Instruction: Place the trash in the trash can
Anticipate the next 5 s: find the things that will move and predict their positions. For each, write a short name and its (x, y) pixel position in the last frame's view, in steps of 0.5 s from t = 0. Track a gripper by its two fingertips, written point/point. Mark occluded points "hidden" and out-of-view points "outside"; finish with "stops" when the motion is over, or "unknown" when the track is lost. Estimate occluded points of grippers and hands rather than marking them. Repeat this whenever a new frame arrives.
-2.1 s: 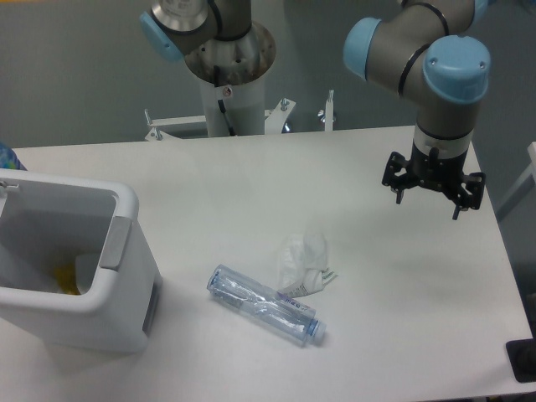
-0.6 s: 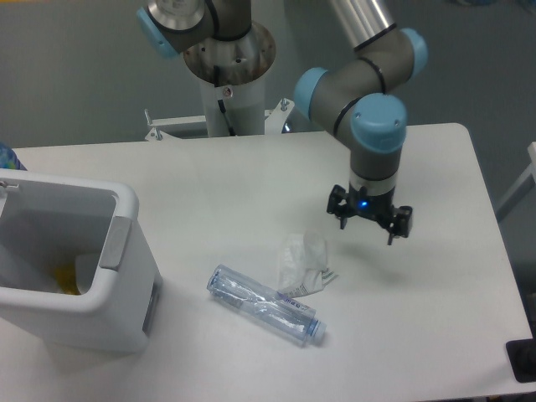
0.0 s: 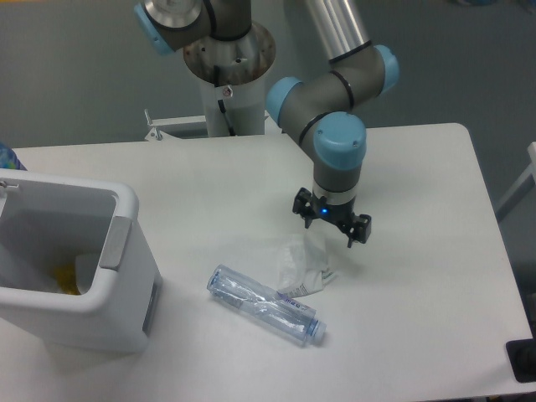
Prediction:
crumpled white plastic wrapper: (304, 265) (304, 265) (304, 267) (303, 270) (283, 275) (263, 279) (209, 274) (99, 251) (46, 247) (54, 269) (52, 271)
gripper: (352, 244)/(312, 226) (337, 250)/(297, 236) (318, 253)/(318, 253) (323, 256)/(323, 256) (329, 255)/(329, 255) (301, 254)/(301, 254) (243, 256)/(243, 256) (120, 223)/(120, 223) (76, 217)/(35, 204) (92, 222)/(27, 201) (259, 265)/(192, 263)

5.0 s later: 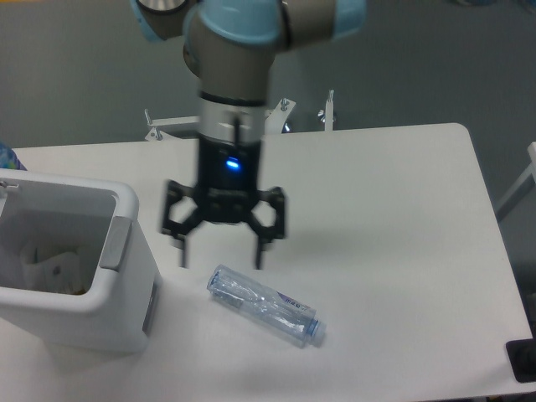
clear plastic bottle: (265, 305) (265, 305) (265, 305) (265, 305) (265, 305) (265, 305) (265, 304) (265, 305) (274, 309) (273, 308) (239, 286)
gripper: (259, 265)/(192, 263) (330, 279)/(277, 293) (334, 286)/(291, 307) (334, 295)/(300, 325) (343, 304)/(314, 339) (341, 318)/(315, 352) (332, 329)/(322, 344) (331, 335)/(326, 341) (351, 348)/(345, 356) (370, 352)/(364, 360) (345, 337)/(336, 344)

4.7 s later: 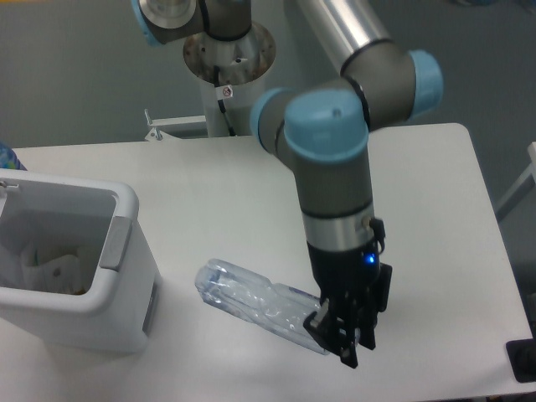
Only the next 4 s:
clear plastic bottle: (271, 307) (223, 275) (135, 264) (63, 268) (49, 272) hidden (59, 286) stops
gripper: (366, 352)/(359, 360) (332, 324)/(322, 330) (199, 315)/(184, 319) (84, 333)/(67, 335) (69, 339)/(23, 339) (95, 323)/(5, 322) (278, 321)/(209, 337) (390, 292)/(336, 308) (424, 267)/(368, 271)

